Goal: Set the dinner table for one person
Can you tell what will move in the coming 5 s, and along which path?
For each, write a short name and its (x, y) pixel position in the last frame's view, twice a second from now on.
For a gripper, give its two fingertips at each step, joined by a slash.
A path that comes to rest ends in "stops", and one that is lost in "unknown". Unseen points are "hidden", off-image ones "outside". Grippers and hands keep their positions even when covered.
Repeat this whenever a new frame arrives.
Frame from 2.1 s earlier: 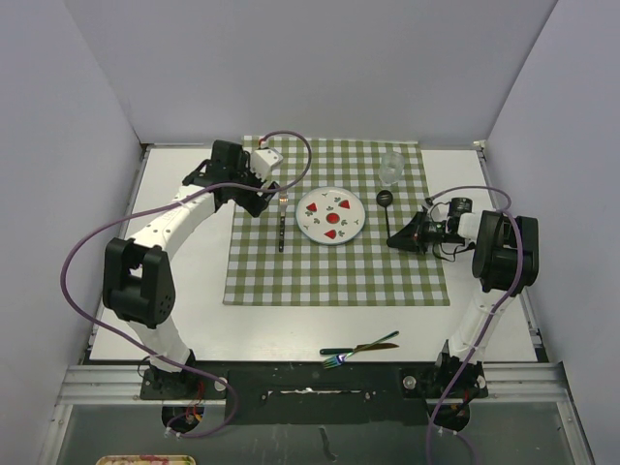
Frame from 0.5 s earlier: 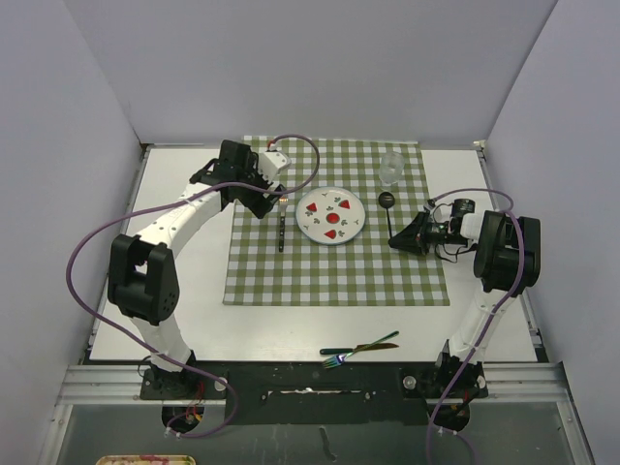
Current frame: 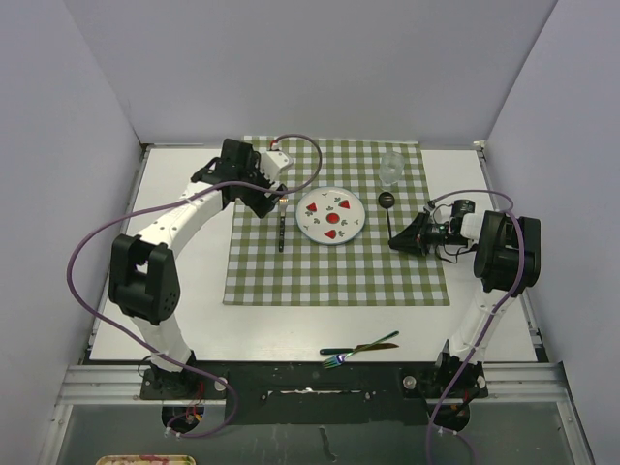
robot's left gripper: (255, 186)/(272, 207) (259, 188)/(275, 208) (262, 185)/(278, 207) (266, 185)/(281, 207) (267, 184)/(282, 206) (269, 182)/(284, 205) (269, 182)/(283, 205) (263, 184)/(280, 205) (257, 187)/(277, 202) (258, 216)/(278, 231) (227, 216)/(251, 235)
robot's right gripper: (389, 244)/(389, 246) (391, 245)/(392, 247) (391, 244)/(392, 247) (392, 243)/(393, 246) (392, 242)/(394, 245) (391, 243)/(393, 246) (391, 242)/(392, 245) (381, 247)/(381, 248) (375, 254)/(376, 254) (396, 286)/(397, 283) (401, 322)/(401, 313)

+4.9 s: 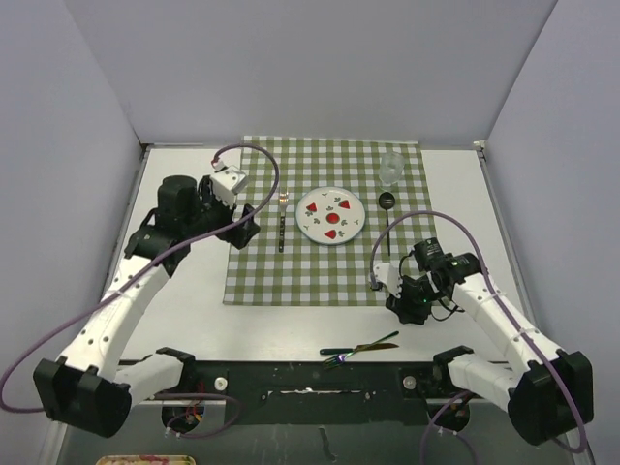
robot's left gripper: (235, 209)/(258, 226) (212, 245)/(236, 263) (177, 240)/(207, 250) (170, 242)/(199, 247) (167, 243)/(195, 246) (166, 243)/(194, 246) (169, 246)/(197, 249) (171, 247)/(199, 250) (173, 247)/(201, 251) stops
robot's right gripper: (400, 322)/(402, 314) (383, 331)/(382, 321) (365, 338)/(363, 327) (349, 345)/(345, 333) (338, 349)/(336, 337) (339, 355)/(336, 341) (341, 359)/(337, 345) (337, 359)/(334, 345) (334, 358)/(331, 346) (329, 355)/(327, 346) (329, 353)/(327, 345)

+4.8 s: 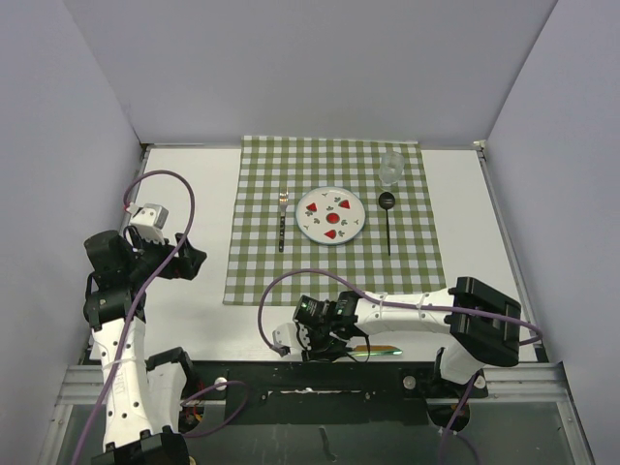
gold knife with dark green handle: (360, 349) (360, 350) (364, 346) (364, 340) (364, 335) (362, 328) (356, 316) (350, 307) (345, 301) (341, 297) (341, 294)
robot's left gripper: (176, 248)/(204, 253) (177, 248)/(204, 253) (178, 248)/(204, 253) (182, 249)/(208, 254) (190, 250)/(214, 256) (199, 251)/(222, 258) (197, 245)/(221, 252) (185, 231)/(211, 236) (179, 224)/(206, 228) (179, 226)/(206, 230) (173, 225)/(201, 229)
robot's right gripper: (329, 354)/(327, 346) (330, 351)/(329, 343) (335, 341)/(333, 333) (337, 340)/(336, 334) (337, 339)/(337, 335) (335, 335)/(334, 331) (325, 321)/(325, 318) (324, 317)/(323, 313) (322, 313)/(321, 310) (316, 314)/(314, 310) (316, 313)/(314, 309)

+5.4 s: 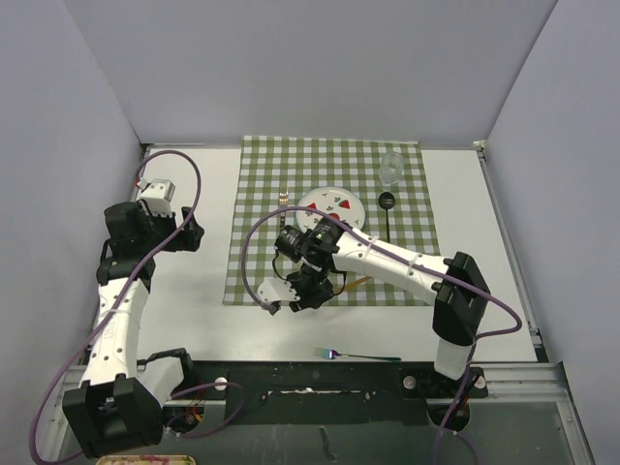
gold knife with dark green handle: (340, 290) (341, 287) (343, 278) (347, 284) (345, 292) (334, 301) (322, 302) (308, 295) (299, 290) stops
robot's left gripper: (173, 226)/(201, 229) (173, 226)/(201, 229) (173, 226)/(201, 229) (174, 227)/(201, 230) (190, 230)/(214, 234) (235, 233)/(249, 240) (261, 239)/(268, 242) (286, 248)/(289, 249) (305, 264)/(304, 262) (308, 276)/(305, 273) (311, 288)/(309, 285)
robot's right gripper: (315, 307)/(313, 304) (320, 306)/(318, 303) (316, 288)/(315, 285) (322, 295)/(321, 291) (331, 312)/(328, 309) (317, 322)/(314, 320) (302, 336)/(299, 333) (282, 324)/(278, 321) (276, 323)/(272, 321) (277, 326)/(273, 324) (277, 332)/(273, 330)

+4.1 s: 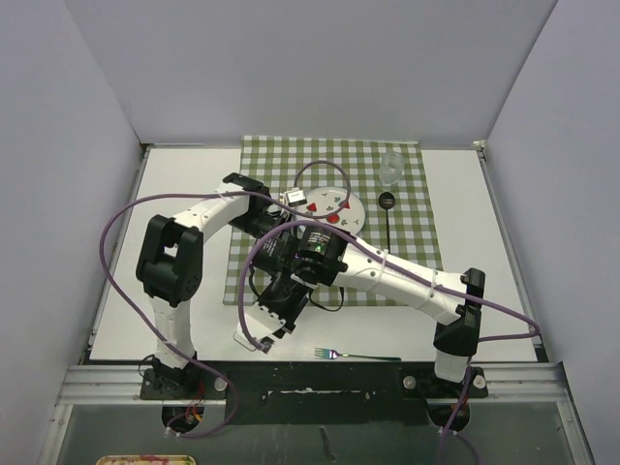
robot's left gripper: (307, 271)/(305, 268) (309, 280)/(307, 276) (310, 289)/(308, 285) (311, 292)/(310, 288) (310, 293)/(311, 289) (312, 284)/(313, 280) (304, 277)/(305, 272) (301, 271)/(303, 267) (297, 280)/(300, 275) (311, 289)/(314, 282) (320, 287)/(323, 280)
robot's right gripper: (276, 323)/(272, 321) (277, 328)/(273, 326) (278, 333)/(275, 330) (282, 331)/(278, 328) (288, 325)/(285, 322) (288, 323)/(284, 320) (285, 323)/(281, 320) (286, 323)/(282, 321) (287, 319)/(284, 317) stops

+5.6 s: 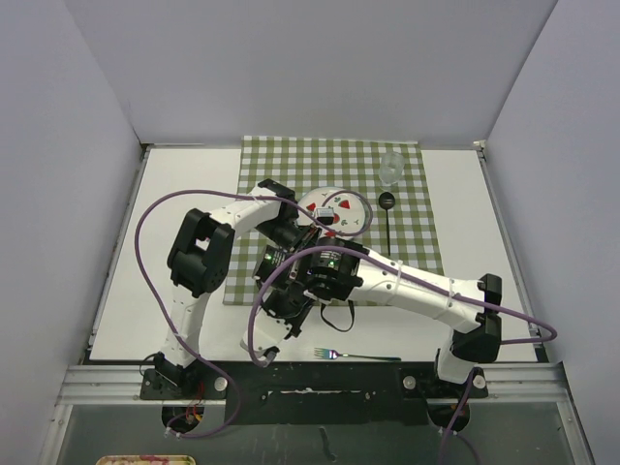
gold knife with dark green handle: (297, 279) (295, 278) (294, 278) (293, 277) (291, 271) (289, 268) (283, 255) (278, 238) (274, 224) (270, 214) (279, 203)
robot's left gripper: (323, 283)/(323, 281) (324, 280)/(324, 280) (325, 278)/(325, 278) (324, 276)/(324, 276) (323, 275)/(323, 275) (322, 273)/(322, 273) (319, 261)/(319, 261) (305, 240)/(305, 240) (295, 214)/(295, 214) (269, 186)/(269, 186) (280, 178)/(280, 178)
robot's right gripper: (285, 309)/(282, 306) (283, 311)/(280, 309) (282, 310)/(279, 307) (282, 308)/(278, 306) (279, 297)/(273, 291) (283, 299)/(269, 285) (269, 286)/(261, 268) (277, 257)/(281, 237) (283, 250)/(293, 233) (286, 236)/(299, 224) (284, 233)/(295, 222)

